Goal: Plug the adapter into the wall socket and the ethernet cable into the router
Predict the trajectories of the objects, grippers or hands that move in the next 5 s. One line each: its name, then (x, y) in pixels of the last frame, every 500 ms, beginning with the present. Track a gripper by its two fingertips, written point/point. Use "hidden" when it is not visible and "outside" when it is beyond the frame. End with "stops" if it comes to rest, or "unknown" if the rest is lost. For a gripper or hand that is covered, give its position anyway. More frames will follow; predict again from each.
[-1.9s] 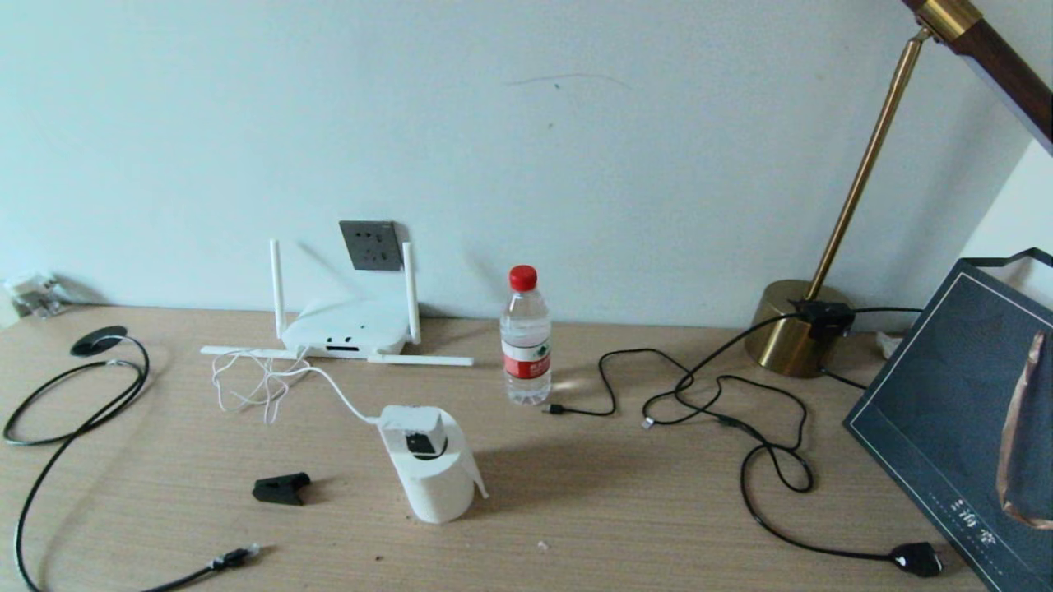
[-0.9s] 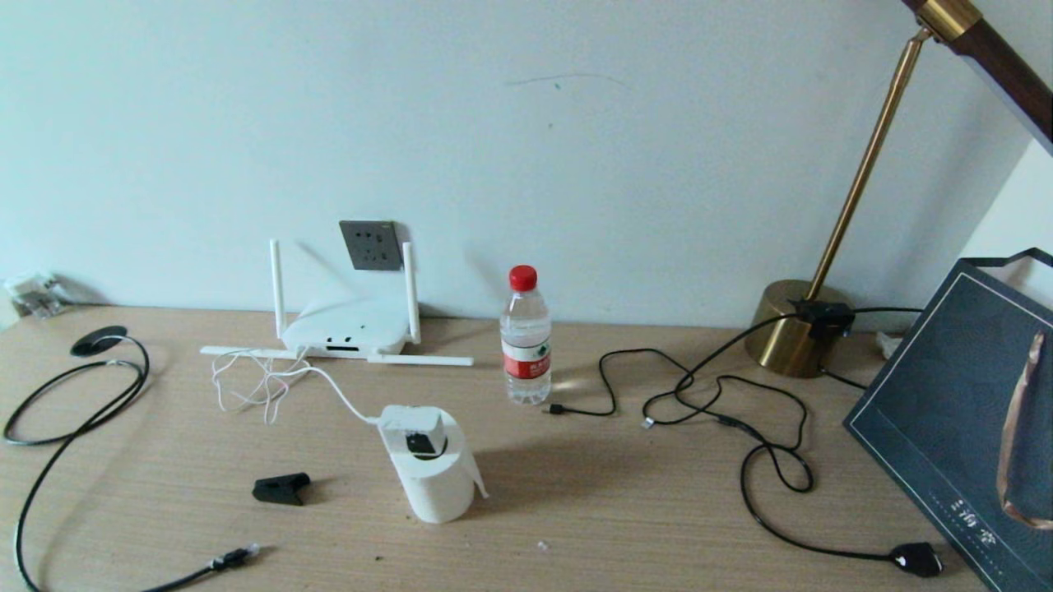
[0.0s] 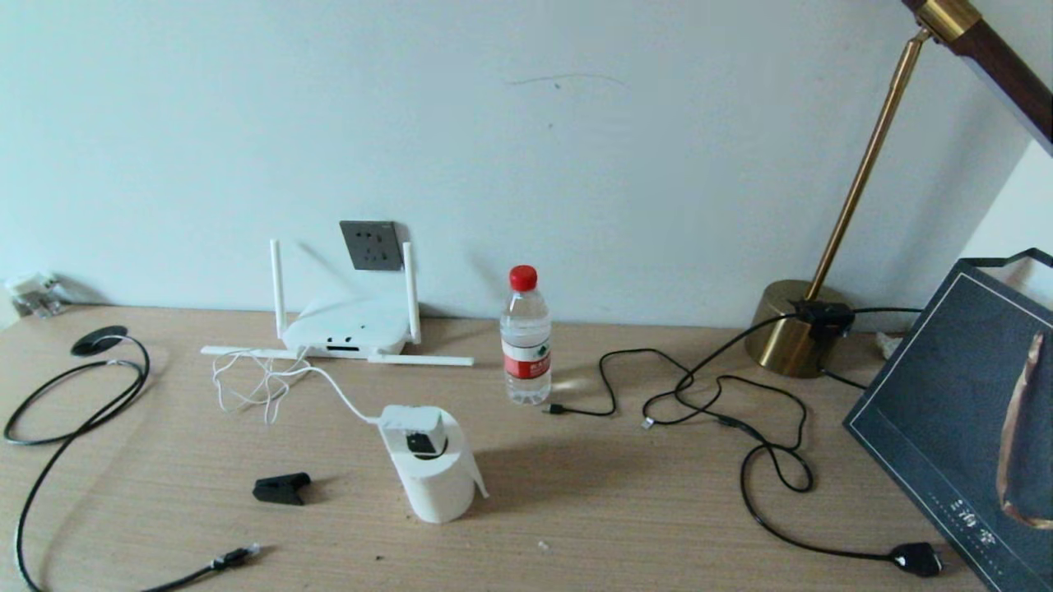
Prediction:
white power adapter: (411, 429) (411, 429) (411, 429) (411, 429) (411, 429) (411, 429) (411, 429) (412, 428) (414, 426) (416, 423) (396, 392)
robot's left gripper: outside (173, 299)/(176, 301) (366, 280)/(367, 282) (407, 285)/(405, 343) (439, 347)/(423, 428) (434, 386)/(409, 475) (442, 389)/(420, 474) (439, 392)/(421, 477) (442, 394)/(431, 455) (439, 414)/(435, 437) (444, 410)/(439, 435)

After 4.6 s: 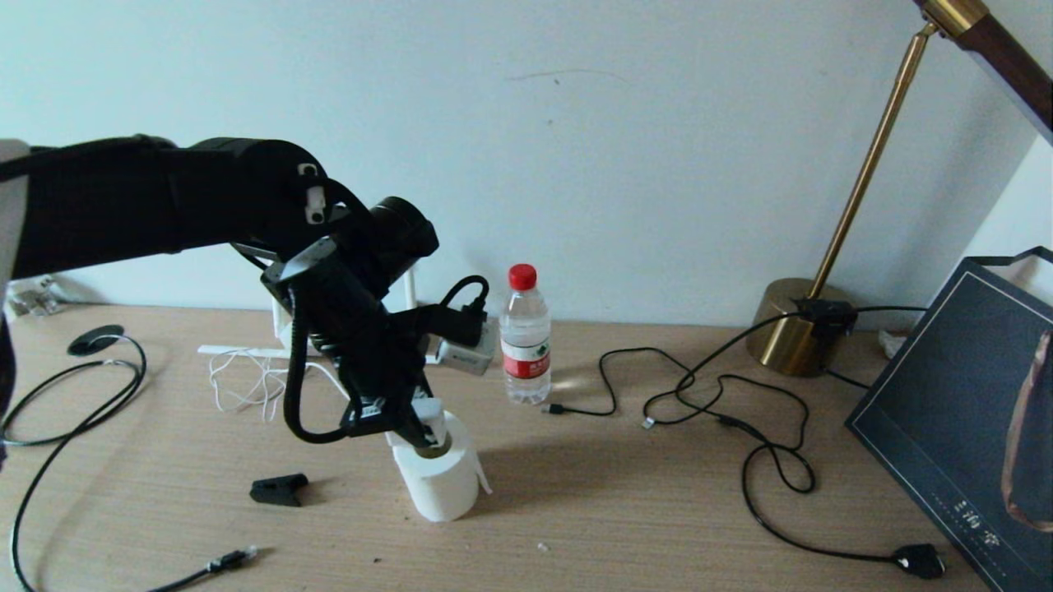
white power adapter: (416, 423) (391, 384) (366, 345) (332, 311) (283, 285) (249, 253) (253, 235) (278, 242) (300, 245) (322, 249) (341, 252)
robot's left gripper: (440, 415)/(436, 438) (449, 402)/(445, 428) (489, 314)/(502, 331) (351, 367)/(373, 366) (268, 305)/(290, 298) (246, 242)/(268, 240) (253, 225)/(274, 224) (283, 231)/(302, 231) (319, 236)/(337, 237) (339, 239)/(357, 241) (343, 241)/(360, 243)

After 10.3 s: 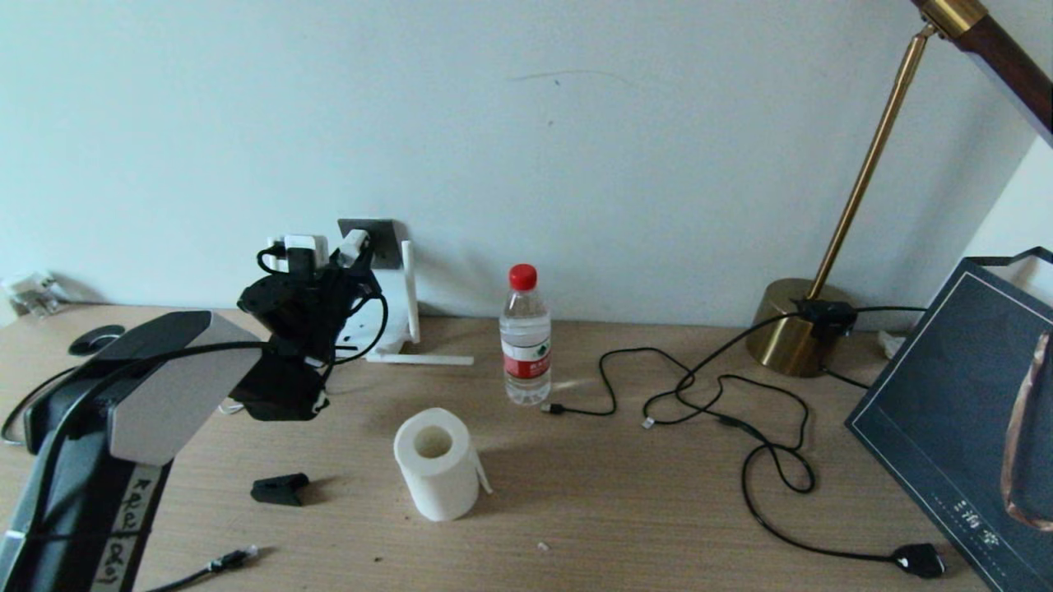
robot's left gripper: (357, 243)/(373, 244) (359, 244)/(376, 245) (362, 247)/(378, 248) (362, 250)/(378, 251) (362, 251)/(378, 252) (368, 246)/(384, 247) (371, 242)/(387, 243) (370, 243)/(386, 244) (363, 244)/(392, 246) stops

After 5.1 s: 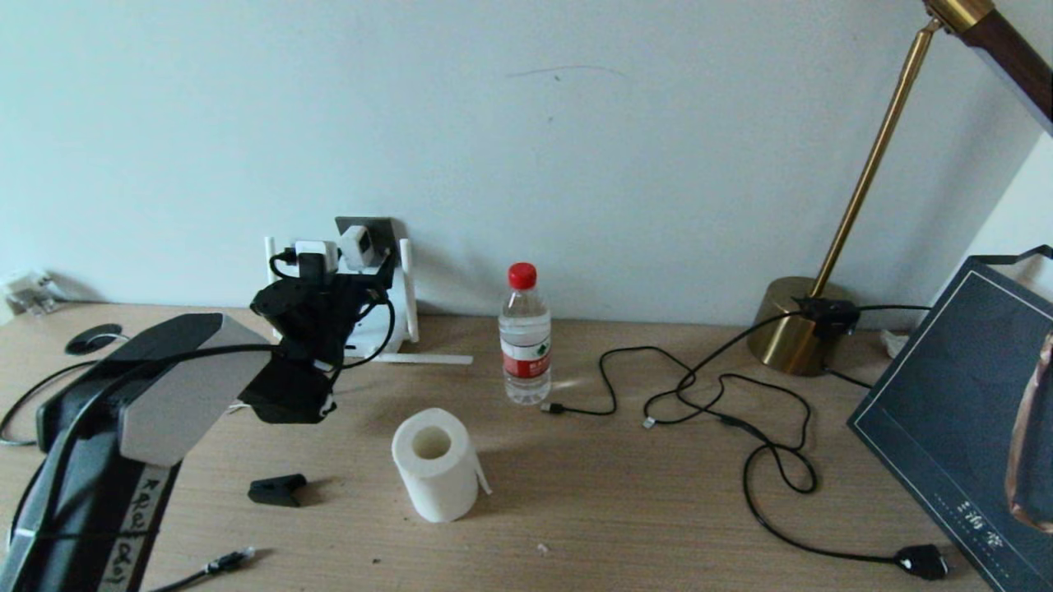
robot's left gripper: (344, 248)/(396, 250) (320, 230)/(383, 233) (267, 179)/(346, 187) (161, 198)/(251, 262) (204, 432)/(217, 560) (161, 511)/outside (179, 506)/outside (200, 507)/outside (208, 513)/outside (210, 519)/outside (204, 563)/(203, 568)

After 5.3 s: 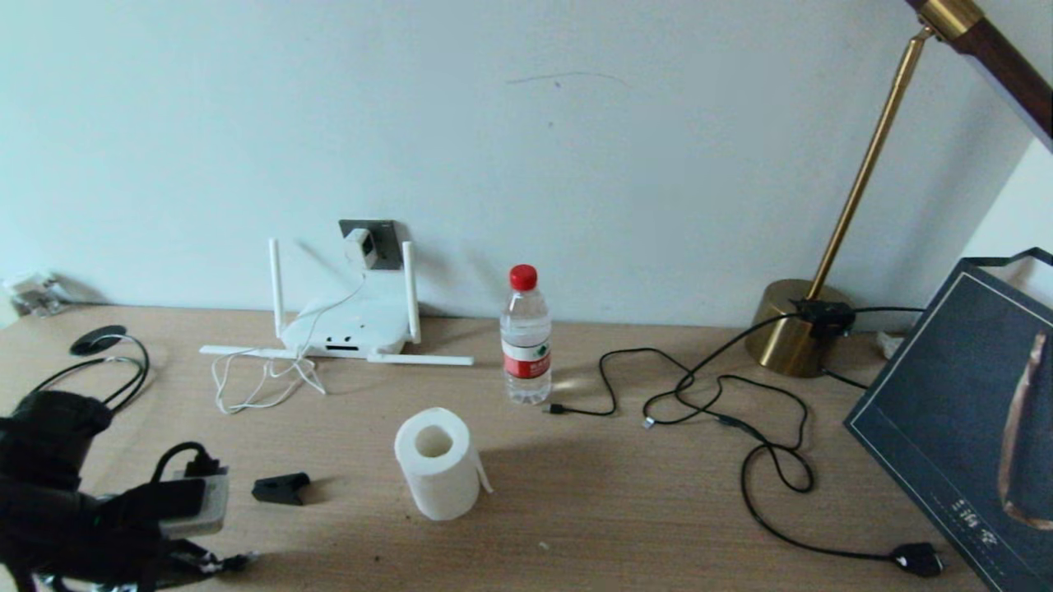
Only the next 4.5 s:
black ethernet cable: (79, 444) (90, 414) (101, 383) (114, 355) (151, 346) (188, 336) (225, 321) (267, 322) (309, 324) (342, 326)
robot's left gripper: (203, 568)/(202, 573) (187, 565)/(186, 570) (200, 465)/(199, 471) (243, 319)/(244, 324) (303, 307)/(304, 313) (348, 296)/(348, 302) (387, 274)/(388, 280) (472, 257)/(472, 263) (540, 280)/(540, 285) (594, 297)/(594, 303)
robot's right gripper: outside outside outside outside outside (1051, 539)/(1051, 538) (877, 347)/(875, 352) (681, 289)/(712, 305) (649, 276)/(689, 293) (650, 294)/(695, 300)

